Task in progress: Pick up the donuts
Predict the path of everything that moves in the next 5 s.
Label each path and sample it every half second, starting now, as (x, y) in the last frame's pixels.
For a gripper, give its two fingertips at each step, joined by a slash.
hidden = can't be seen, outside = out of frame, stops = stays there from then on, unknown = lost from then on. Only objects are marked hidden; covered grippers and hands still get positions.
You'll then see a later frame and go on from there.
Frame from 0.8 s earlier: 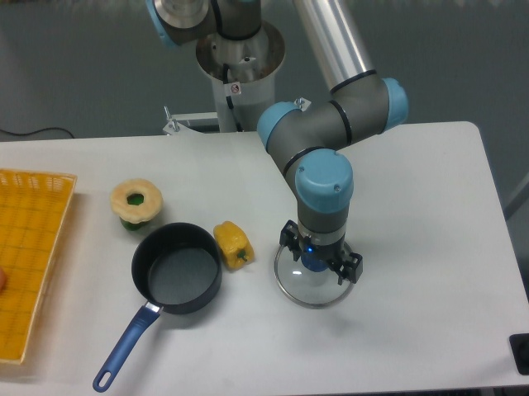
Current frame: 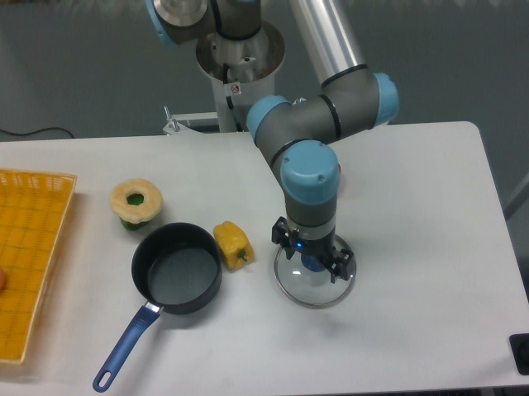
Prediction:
gripper: (332, 278)/(291, 256) (304, 273)/(265, 250) (224, 256)/(190, 232) (136, 249)/(118, 215) (122, 232)/(118, 194) (129, 230)/(125, 192) (132, 230)/(128, 195) (136, 231)/(132, 195) (139, 231)/(134, 196) (139, 217)/(136, 202) (143, 210)/(140, 200)

